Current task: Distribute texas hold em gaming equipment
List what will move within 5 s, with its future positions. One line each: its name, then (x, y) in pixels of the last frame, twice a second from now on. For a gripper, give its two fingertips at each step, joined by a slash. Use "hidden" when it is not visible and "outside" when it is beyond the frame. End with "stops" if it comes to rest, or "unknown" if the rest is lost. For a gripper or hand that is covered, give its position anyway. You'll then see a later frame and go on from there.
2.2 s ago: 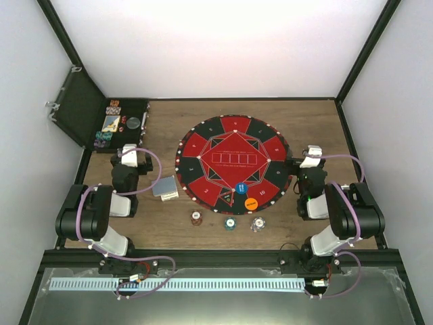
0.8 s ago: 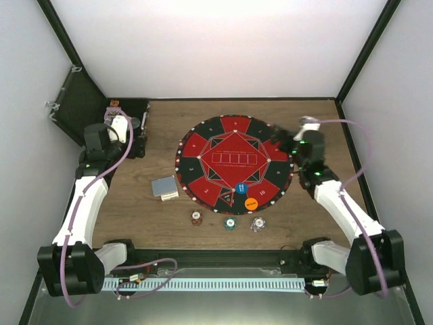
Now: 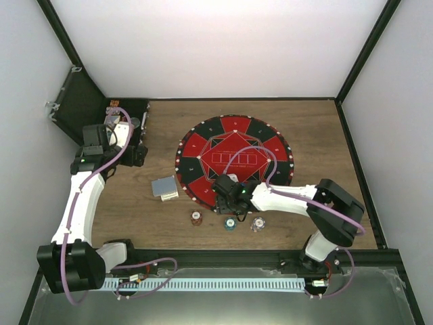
blue small blind button: hidden hidden hidden (241, 188) hidden hidden hidden hidden (228, 129) stops
right gripper: (220, 209)/(231, 195) (223, 205)/(231, 194) (213, 196)/(221, 186) (198, 187)/(206, 176) (217, 191)/(226, 179) (234, 192)/(243, 181) (230, 172)/(238, 164) (226, 144)/(236, 138) (229, 158)/(238, 152) (237, 196)/(246, 188) (241, 205)/(250, 197)

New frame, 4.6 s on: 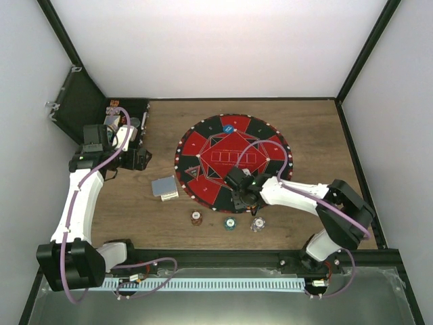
orange big blind button: (250, 202) hidden hidden (258, 200) hidden hidden hidden (265, 190) stops
right gripper: (239, 205)/(249, 197) (241, 204)/(251, 197) (245, 202)/(254, 195) (251, 199)/(260, 193) (249, 204)/(258, 196) (235, 200)/(246, 191) (221, 195)/(233, 186) (194, 217)/(207, 205) (191, 222)/(200, 212) (193, 220)/(200, 212) (194, 216)/(200, 208)

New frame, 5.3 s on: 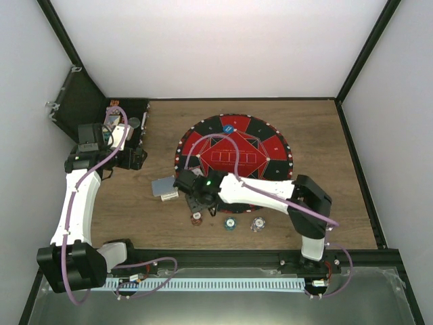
right gripper: (194, 207)/(201, 199) (204, 183)/(211, 175) (200, 181)/(208, 172) (196, 179)/(205, 170) (193, 195)/(202, 186) (191, 221)/(201, 211) (193, 221)/(201, 212) (194, 221)/(200, 213) (193, 221)/(200, 213) (191, 219)/(198, 211) (204, 190)/(212, 183)

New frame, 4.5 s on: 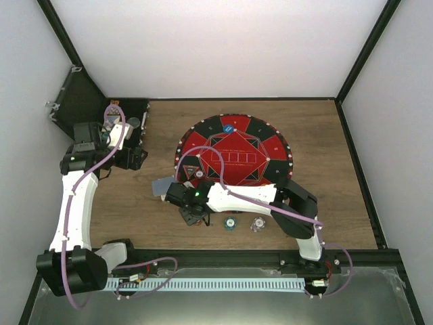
right gripper: (191, 219)/(198, 211) (205, 188)/(213, 181) (219, 158)/(228, 152) (227, 139)/(238, 133) (218, 158)/(229, 150) (195, 210)/(206, 200) (191, 226)/(201, 215) stops

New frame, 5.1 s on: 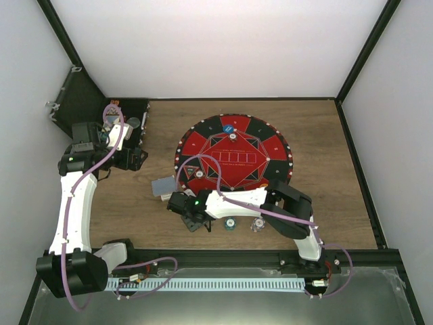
right gripper: (194, 224)/(201, 215) (192, 222)/(200, 213) (208, 215)/(216, 206) (239, 201)/(248, 194) (239, 207)/(248, 199) (229, 218)/(239, 209) (223, 227)/(233, 217) (226, 227)/(234, 218) (224, 224)/(232, 216) (219, 213)/(227, 205) (209, 183)/(217, 175)

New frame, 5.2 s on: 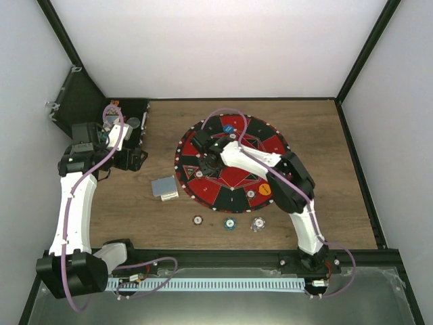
right gripper: (206, 171)/(214, 164) (200, 167)/(208, 159) (199, 167)/(207, 159) (201, 168)/(209, 161) (201, 169)/(210, 161) (199, 165)/(209, 157) (213, 202)/(223, 192) (221, 226)/(231, 215) (224, 229)/(233, 218) stops

